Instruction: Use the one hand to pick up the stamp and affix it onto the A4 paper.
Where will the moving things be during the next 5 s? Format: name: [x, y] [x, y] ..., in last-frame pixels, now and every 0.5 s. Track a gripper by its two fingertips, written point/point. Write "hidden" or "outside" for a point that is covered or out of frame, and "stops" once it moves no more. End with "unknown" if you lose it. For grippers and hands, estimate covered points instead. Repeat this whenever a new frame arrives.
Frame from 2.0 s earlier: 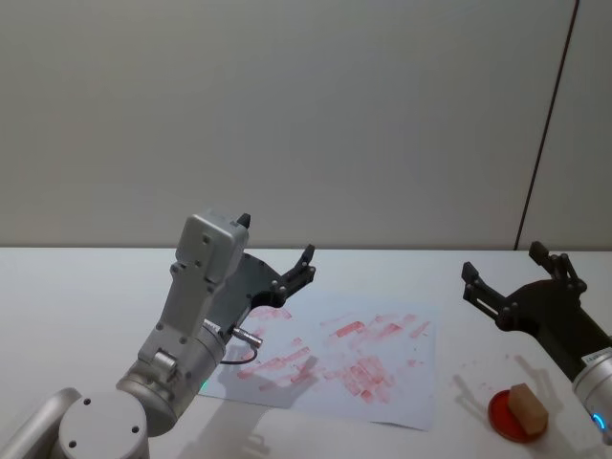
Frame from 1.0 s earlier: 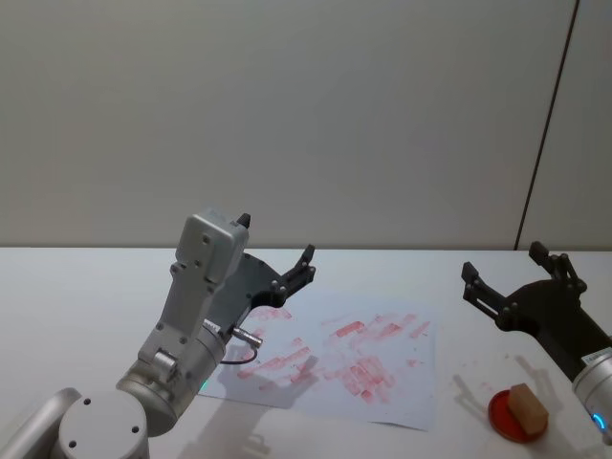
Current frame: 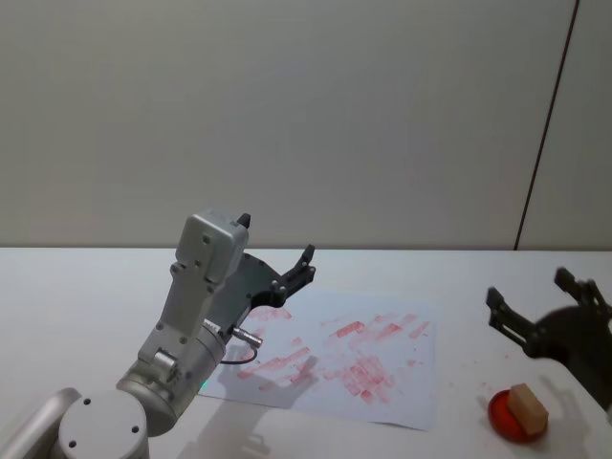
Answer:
wooden block stamp: [527, 409] [527, 409] [527, 409] [527, 409] [527, 409] [528, 409] [514, 380] [497, 344] [454, 304] [423, 331] [404, 361]
robot's right gripper: [495, 293]/[559, 273] [530, 363]/[594, 341] [531, 398]/[593, 372] [518, 419]/[578, 392] [509, 417]/[565, 391] [515, 410]/[548, 394] [525, 405]/[538, 399] [508, 363]/[521, 357] [451, 306]/[465, 301] [414, 324]/[427, 318] [395, 364]/[407, 357]

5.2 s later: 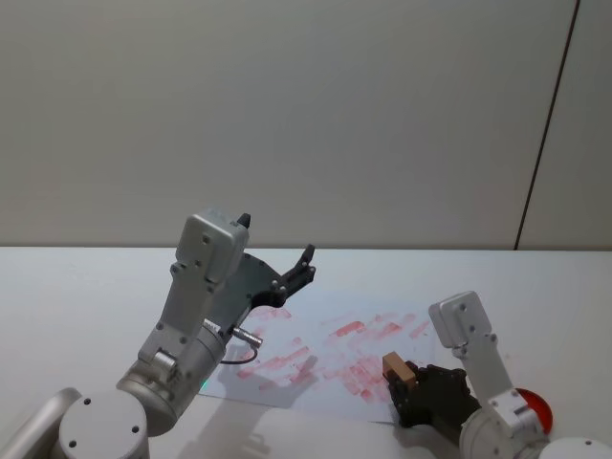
wooden block stamp: [399, 374] [396, 371] [387, 344] [440, 346] [492, 347] [529, 361] [545, 386] [543, 397] [540, 402] stops
robot's right gripper: [392, 373]/[404, 367] [391, 381]/[403, 374] [380, 346]/[392, 340] [426, 288]/[440, 284] [493, 329]/[507, 325] [530, 363]/[545, 359] [539, 389]/[554, 384] [535, 397]/[552, 391] [519, 404]/[564, 386] [511, 408]/[572, 385] [507, 397]/[568, 374]

